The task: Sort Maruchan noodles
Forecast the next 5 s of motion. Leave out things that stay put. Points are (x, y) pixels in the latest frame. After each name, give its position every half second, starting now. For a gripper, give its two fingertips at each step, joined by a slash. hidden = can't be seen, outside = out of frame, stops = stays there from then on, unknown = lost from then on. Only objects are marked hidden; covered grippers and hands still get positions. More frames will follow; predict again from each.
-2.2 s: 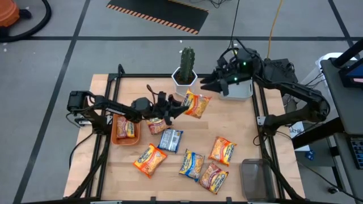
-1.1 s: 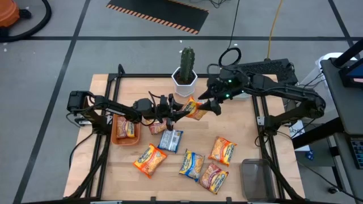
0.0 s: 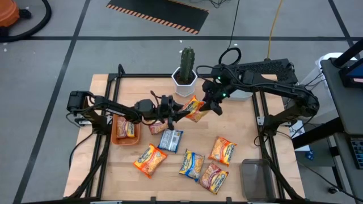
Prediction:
orange Maruchan noodle packet: (195, 109) (194, 108) (195, 104) (199, 100) (203, 97) (208, 92) (220, 80) (232, 73) (233, 77) (232, 84) (235, 85)
robot's left gripper: (190, 107)/(190, 112) (189, 105)/(190, 112) (186, 94)/(187, 100) (183, 88)/(186, 93) (185, 91)/(186, 97) (184, 101)/(184, 107) (181, 103)/(183, 109) (179, 97)/(182, 102) (178, 98)/(182, 103) (180, 96)/(183, 102) (178, 98)/(177, 104)
robot's right gripper: (199, 111)/(199, 107) (198, 109)/(198, 106) (199, 104)/(198, 102) (205, 103)/(205, 101) (204, 99)/(206, 97) (211, 93)/(213, 92) (223, 81)/(226, 80) (234, 75)/(237, 74) (234, 76)/(237, 76) (233, 81)/(236, 82) (232, 71)/(237, 75)

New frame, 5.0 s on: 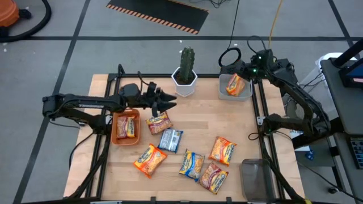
robot's left gripper: (177, 98)/(176, 104) (170, 102)/(171, 109) (170, 100)/(172, 107) (168, 108)/(172, 114) (165, 125)/(169, 131) (152, 147)/(154, 156) (145, 146)/(147, 156) (138, 159)/(140, 169) (137, 161)/(141, 170) (139, 160)/(140, 170) (141, 161)/(141, 166)
robot's right gripper: (232, 70)/(237, 74) (220, 70)/(222, 73) (210, 87)/(213, 85) (211, 101)/(213, 96) (213, 104)/(214, 100) (212, 96)/(216, 94) (212, 95)/(216, 94) (214, 106)/(217, 102) (218, 114)/(220, 110) (215, 109)/(218, 106) (215, 105)/(219, 103)

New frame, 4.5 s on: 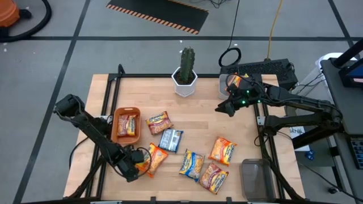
orange Maruchan noodle packet: (151, 160) (153, 159) (157, 153) (164, 144) (169, 134) (170, 125) (173, 123) (177, 121) (180, 118) (187, 109) (200, 92)
robot's left gripper: (139, 160)/(140, 170) (141, 161)/(141, 166) (146, 158)/(146, 158) (157, 152)/(157, 152) (159, 138)/(159, 138) (158, 123)/(158, 123) (160, 118)/(160, 118) (165, 115)/(165, 115) (168, 109)/(168, 109) (163, 91)/(167, 98) (161, 97)/(166, 102)
robot's right gripper: (215, 109)/(218, 106) (215, 105)/(219, 103) (213, 105)/(216, 103) (214, 115)/(216, 113) (209, 111)/(211, 110) (189, 115)/(190, 116) (179, 120)/(180, 117) (179, 119)/(179, 116) (183, 114)/(182, 113) (191, 105)/(190, 104) (204, 87)/(203, 87)

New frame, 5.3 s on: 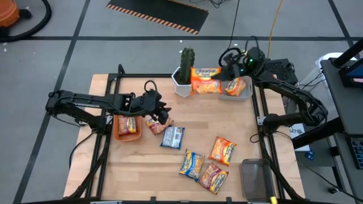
orange Maruchan noodle packet: (206, 81) (218, 65) (216, 66) (223, 79) (228, 84) (233, 83) (237, 82) (235, 84) (236, 83) (239, 83) (239, 83)
robot's left gripper: (166, 104)/(171, 108) (167, 107)/(170, 113) (168, 104)/(169, 110) (166, 98)/(167, 104) (166, 92)/(167, 98) (165, 91)/(169, 95) (166, 93)/(170, 97) (166, 91)/(170, 96) (165, 90)/(169, 95) (159, 94)/(161, 100) (152, 105)/(153, 111)
robot's right gripper: (212, 76)/(210, 77) (224, 62)/(223, 64) (222, 65)/(221, 66) (226, 75)/(228, 76) (228, 80)/(231, 80) (235, 79)/(238, 78) (239, 77)/(241, 75) (236, 82)/(238, 80) (237, 77)/(242, 72) (228, 66)/(236, 64) (215, 76)/(221, 75)

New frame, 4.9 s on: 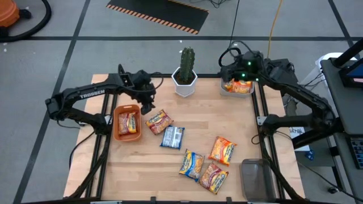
dark red Maruchan noodle packet: (159, 122) (159, 122) (159, 122) (159, 122) (160, 122) (162, 121) (165, 120) (165, 119) (166, 119) (168, 118) (166, 115)
robot's left gripper: (153, 102)/(155, 107) (152, 117)/(151, 123) (151, 117)/(151, 127) (148, 117)/(148, 126) (148, 118)/(148, 127) (151, 120)/(150, 127) (154, 120)/(154, 122) (154, 119)/(153, 121) (152, 121)/(152, 124) (156, 120)/(155, 123) (156, 117)/(157, 117)
robot's right gripper: (218, 73)/(224, 73) (210, 79)/(216, 78) (211, 78)/(216, 75) (215, 83)/(219, 77) (216, 84)/(219, 78) (216, 85)/(219, 78) (215, 80)/(220, 73) (214, 70)/(219, 65) (212, 70)/(217, 67) stops

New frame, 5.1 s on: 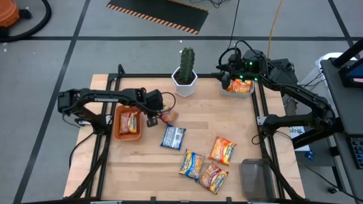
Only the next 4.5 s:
dark red Maruchan noodle packet: (166, 114) (151, 108) (137, 110) (130, 114) (130, 119) stops
robot's left gripper: (157, 115)/(157, 115) (147, 103)/(147, 104) (131, 110)/(131, 111) (123, 115)/(123, 115) (123, 123)/(124, 125) (121, 137)/(123, 140) (123, 141)/(123, 144) (138, 133)/(138, 135) (148, 129)/(150, 131) (158, 132)/(160, 134)
robot's right gripper: (212, 73)/(216, 67) (212, 75)/(217, 69) (214, 73)/(219, 66) (214, 72)/(219, 66) (214, 70)/(219, 66) (207, 83)/(212, 81) (204, 99)/(209, 97) (213, 117)/(218, 113) (229, 130)/(231, 122) (236, 140)/(235, 132)

